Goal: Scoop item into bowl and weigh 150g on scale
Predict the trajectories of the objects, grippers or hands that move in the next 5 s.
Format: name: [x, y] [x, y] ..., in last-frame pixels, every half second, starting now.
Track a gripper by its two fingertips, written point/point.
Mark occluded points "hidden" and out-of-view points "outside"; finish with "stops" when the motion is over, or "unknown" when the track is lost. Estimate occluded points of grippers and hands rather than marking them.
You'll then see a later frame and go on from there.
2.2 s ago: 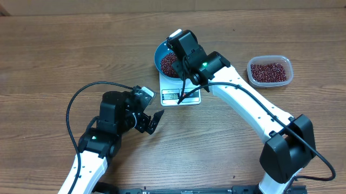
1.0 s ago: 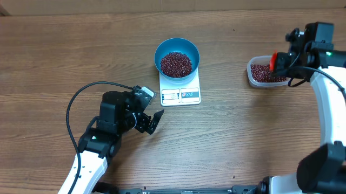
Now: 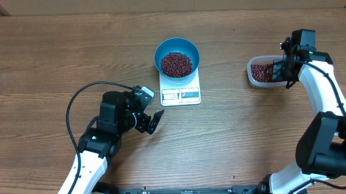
robot's right gripper: [282, 75]/[282, 75] [277, 77]/[277, 77] [278, 74]/[278, 74] [281, 74]/[281, 74] [276, 77]/[276, 77] [265, 81]/[265, 81] [267, 80]/[267, 80] [266, 78]/[266, 78] [266, 79]/[266, 79] [257, 80]/[257, 80] [262, 79]/[262, 79]

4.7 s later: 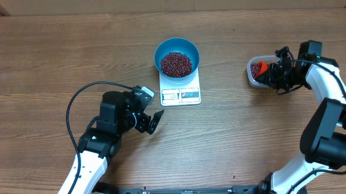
orange measuring scoop: [263, 70] [269, 68] [275, 67] [274, 63] [255, 55] [215, 50] [188, 50] [183, 49] hidden hidden [202, 36]
robot's right gripper: [257, 80]/[257, 80] [266, 77]/[266, 77] [274, 77]/[274, 77] [276, 74]/[276, 74] [259, 67]/[259, 67] [218, 62]/[218, 62] [188, 63]/[188, 63] [185, 63]/[185, 63] [188, 61]/[188, 61] [190, 60]/[190, 60] [208, 46]/[208, 46]

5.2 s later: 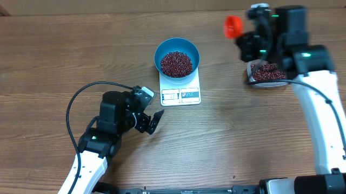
orange measuring scoop: [236, 29] [285, 46] [276, 65] hidden hidden [269, 67] [271, 67] [275, 65] [252, 58] [212, 50] [196, 50]
robot's right gripper: [238, 42]/[238, 42] [284, 56]/[284, 56] [277, 72]/[277, 72] [278, 78]/[278, 78] [269, 78]/[269, 78] [263, 77]/[263, 77] [273, 76]/[273, 76] [277, 74]/[277, 74] [256, 69]/[256, 69] [217, 61]/[217, 61] [190, 65]/[190, 65]

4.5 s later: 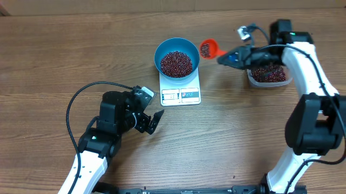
orange measuring scoop: [212, 50] [196, 50] [187, 49] [203, 43] [220, 38] [245, 36] [261, 38] [228, 33] [203, 42] [183, 54] [183, 52]
robot's right gripper: [217, 61]/[217, 61] [190, 65]/[190, 65] [187, 63]/[187, 63] [190, 59]/[190, 59] [195, 57]/[195, 57] [248, 46]/[248, 46] [267, 50]/[267, 50] [229, 42]/[229, 42] [194, 52]/[194, 52] [189, 63]/[189, 63] [189, 60]/[189, 60]

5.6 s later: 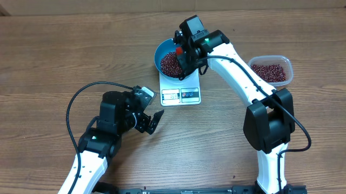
orange measuring scoop: [181, 53] [180, 56] [184, 52] [182, 46] [184, 50] stops
robot's right gripper: [185, 64]/[185, 64] [184, 65]/[184, 65] [190, 58]/[190, 58] [190, 53]/[190, 53] [192, 57]/[192, 57] [191, 61]/[191, 61] stops

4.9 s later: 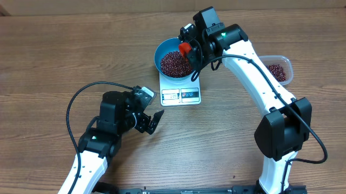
orange measuring scoop: [186, 51] [178, 59] [188, 51] [213, 40] [241, 53] [270, 71] hidden hidden [270, 59] [268, 60] [271, 64]
robot's right gripper: [193, 60]/[193, 60] [186, 65]/[186, 65] [196, 58]/[196, 58] [217, 49]/[217, 49] [271, 55]/[271, 55] [278, 74]/[278, 74] [275, 74]/[275, 74] [275, 73]/[275, 73] [269, 64]/[269, 64] [260, 68]/[260, 68] [264, 70]/[264, 70]

